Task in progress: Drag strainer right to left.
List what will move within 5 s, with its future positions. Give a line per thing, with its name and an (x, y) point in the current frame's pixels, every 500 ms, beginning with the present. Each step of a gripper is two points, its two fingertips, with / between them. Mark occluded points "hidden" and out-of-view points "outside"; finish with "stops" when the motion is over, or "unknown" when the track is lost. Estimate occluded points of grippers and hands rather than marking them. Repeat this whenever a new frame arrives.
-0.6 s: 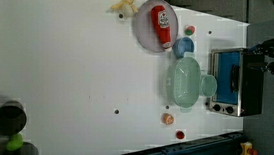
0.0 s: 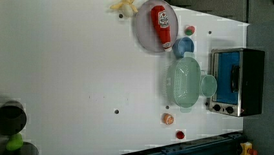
green oval strainer: (183, 82) (183, 82) (183, 82) (183, 82) (183, 82) (178, 82) (169, 83) (156, 83) (148, 81) (136, 82) (122, 83)
black robot gripper: outside outside (195, 83)/(202, 101) (186, 81)/(190, 99) (177, 79)/(177, 97) (170, 78)/(169, 96) (160, 78)/(159, 97) (145, 77)/(144, 97) (136, 74)/(135, 96) (123, 75)/(122, 97) (107, 77)/(107, 100)

